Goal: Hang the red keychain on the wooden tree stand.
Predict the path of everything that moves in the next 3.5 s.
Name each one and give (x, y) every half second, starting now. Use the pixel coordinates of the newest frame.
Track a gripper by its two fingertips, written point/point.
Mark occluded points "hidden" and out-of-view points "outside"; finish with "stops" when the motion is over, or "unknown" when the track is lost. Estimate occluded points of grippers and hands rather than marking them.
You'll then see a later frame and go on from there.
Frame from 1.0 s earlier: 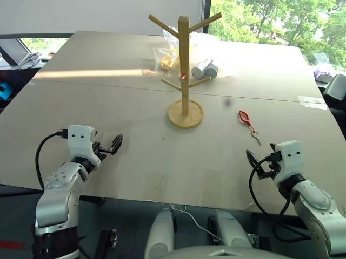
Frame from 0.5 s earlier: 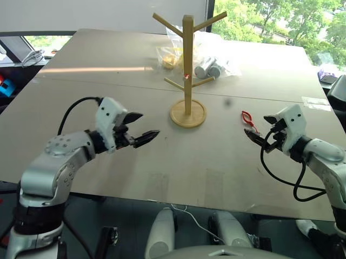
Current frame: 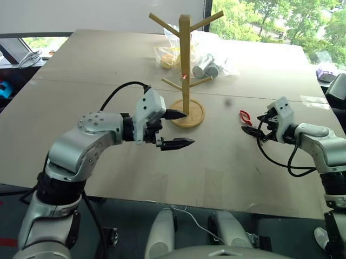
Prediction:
red keychain with key: (249, 126) (249, 126) (230, 117) (204, 101) (194, 91) (189, 90) (187, 90) (185, 91)
left gripper: (187, 115)/(195, 141) (188, 114)/(196, 140) (174, 109)/(187, 132) (152, 97)/(169, 113) (146, 95)/(165, 111) (144, 93)/(163, 109) (141, 94)/(160, 111) (138, 96)/(157, 113)
right gripper: (257, 118)/(241, 127) (250, 122)/(247, 124) (231, 117)/(229, 120) (208, 102)/(206, 106) (200, 91)/(198, 95) (201, 89)/(198, 97) (207, 89)/(200, 103) (214, 89)/(202, 110)

